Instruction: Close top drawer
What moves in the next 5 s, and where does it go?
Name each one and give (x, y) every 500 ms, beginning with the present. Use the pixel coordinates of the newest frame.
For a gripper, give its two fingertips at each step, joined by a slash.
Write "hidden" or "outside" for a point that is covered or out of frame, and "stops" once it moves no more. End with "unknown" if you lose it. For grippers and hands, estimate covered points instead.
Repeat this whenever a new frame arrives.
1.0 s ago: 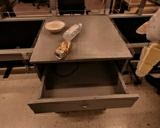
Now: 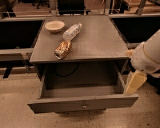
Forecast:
white robot gripper with yellow fingers: (126, 53)/(127, 94) (114, 76)/(119, 111) (108, 95)/(112, 117) (107, 105)/(109, 112) (106, 108)/(107, 111) (107, 108)/(108, 111) (108, 110)/(109, 112) (104, 109)/(105, 112) (101, 109)/(101, 112) (101, 108)/(102, 114) (100, 105)/(103, 119)

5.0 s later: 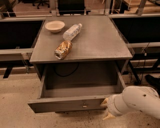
grey drawer with metal knob: (83, 86) (82, 83) (82, 80) (82, 78) (82, 77) (82, 77) (82, 75) (81, 73) (81, 71) stops
white robot gripper with yellow fingers: (100, 105)/(103, 119) (99, 103)/(102, 117) (97, 100)/(100, 115) (96, 98)/(98, 111) (95, 97)/(95, 99) (95, 98)/(96, 100) (95, 94)/(97, 104) (95, 89)/(100, 109) (94, 84)/(102, 114) (95, 85)/(100, 105) (96, 85)/(98, 95)

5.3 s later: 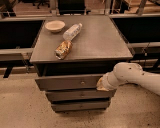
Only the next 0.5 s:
white robot gripper with yellow fingers: (97, 86)/(97, 89) (98, 81)/(99, 94)

